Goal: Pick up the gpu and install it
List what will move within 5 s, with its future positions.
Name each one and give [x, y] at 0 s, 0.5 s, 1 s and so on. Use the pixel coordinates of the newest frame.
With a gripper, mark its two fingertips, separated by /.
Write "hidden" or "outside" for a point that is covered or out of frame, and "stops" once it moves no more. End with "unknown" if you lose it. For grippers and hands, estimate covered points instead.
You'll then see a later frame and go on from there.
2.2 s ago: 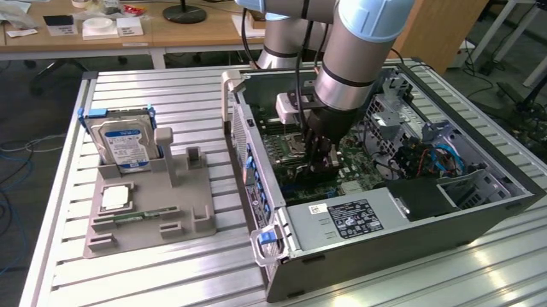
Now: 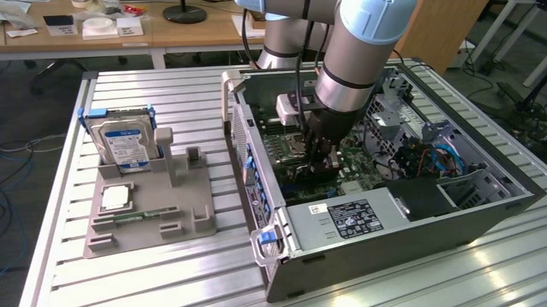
gripper: [307, 167]/[310, 174] [307, 167]/[309, 175] [306, 168]/[309, 175] [306, 168]/[309, 175] [306, 168]/[308, 175] [304, 163]/[310, 178] [304, 162]/[311, 179] [306, 156]/[313, 174] [307, 149]/[315, 167] [309, 144]/[316, 162] [309, 143]/[317, 161]

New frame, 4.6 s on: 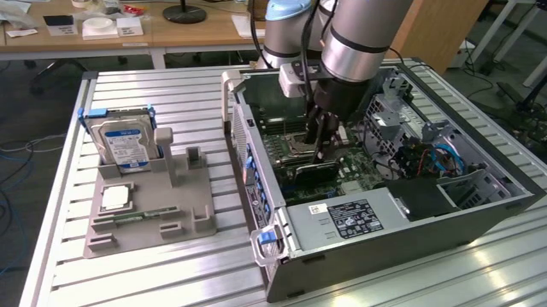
gripper: [309, 143]/[317, 161] [309, 143]/[317, 161] [309, 142]/[317, 160] [310, 138]/[319, 156] [311, 136]/[319, 155] [311, 136]/[319, 155] [311, 137]/[319, 155] [312, 141]/[317, 151] [314, 145]/[315, 147] stops

